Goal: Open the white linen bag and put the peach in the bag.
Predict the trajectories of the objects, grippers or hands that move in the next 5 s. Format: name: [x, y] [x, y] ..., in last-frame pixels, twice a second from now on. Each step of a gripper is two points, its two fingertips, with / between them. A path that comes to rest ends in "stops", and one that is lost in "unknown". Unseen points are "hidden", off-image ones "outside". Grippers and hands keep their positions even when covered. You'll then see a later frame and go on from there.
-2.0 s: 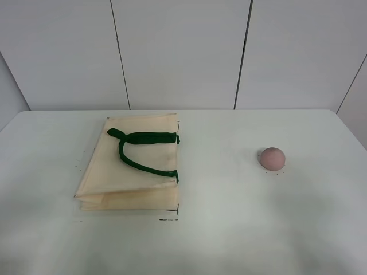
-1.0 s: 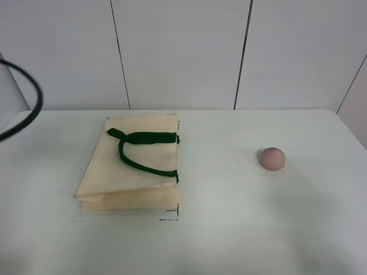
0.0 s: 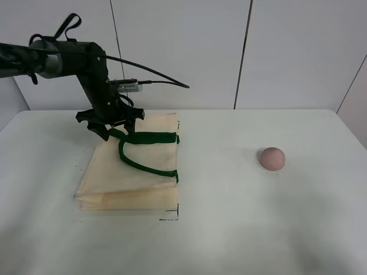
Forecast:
cream linen bag with green handles: [132, 162] [132, 163] [130, 163] [127, 160] [129, 145] [134, 137] [138, 136] stops
pink peach: [272, 159] [272, 159] [272, 159] [272, 159] [272, 159] [272, 159] [272, 159] [272, 159] [272, 157] [265, 131] [202, 83]
left gripper: [107, 140]/[132, 136] [113, 158]/[136, 158] [117, 150]/[126, 149] [112, 98]/[116, 98] [100, 51]/[104, 50] [95, 33]/[100, 33] stops
right gripper: outside outside outside outside outside outside [305, 140]/[351, 135] [266, 152]/[298, 146] [259, 163]/[284, 159] [262, 135]/[271, 129] [198, 89]/[208, 81]

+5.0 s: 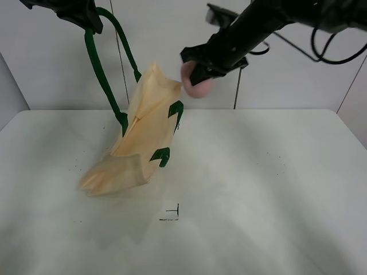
cream linen bag with green handles: [138, 136] [138, 136] [140, 139] [138, 139] [138, 139] [138, 139] [138, 139] [138, 139] [139, 140] [144, 157] [145, 160]
pink peach: [197, 79] [151, 123] [141, 146] [130, 147] [130, 147] [130, 147] [130, 147] [130, 147] [130, 147] hidden hidden
left gripper: [96, 33]/[100, 33] [96, 33]/[100, 33] [96, 33]/[100, 33] [96, 34]/[101, 34] [96, 34]/[101, 34] [96, 34]/[101, 34] [96, 34]/[101, 34] [96, 34]/[101, 34] [98, 38]/[103, 38] [121, 87]/[126, 87] [118, 113]/[132, 113]
right gripper: [193, 85]/[202, 77] [147, 127]/[157, 120] [133, 132]/[165, 131] [184, 129]/[217, 120] [245, 117]/[278, 113] [285, 123]/[324, 121] [325, 162]/[353, 161] [361, 205]/[366, 203] outside outside outside

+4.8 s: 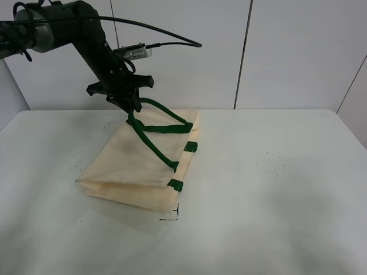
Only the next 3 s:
left gripper: [134, 112]/[139, 112] [101, 113]/[125, 115] [59, 118]/[89, 117] [13, 146]/[52, 144] outside outside outside

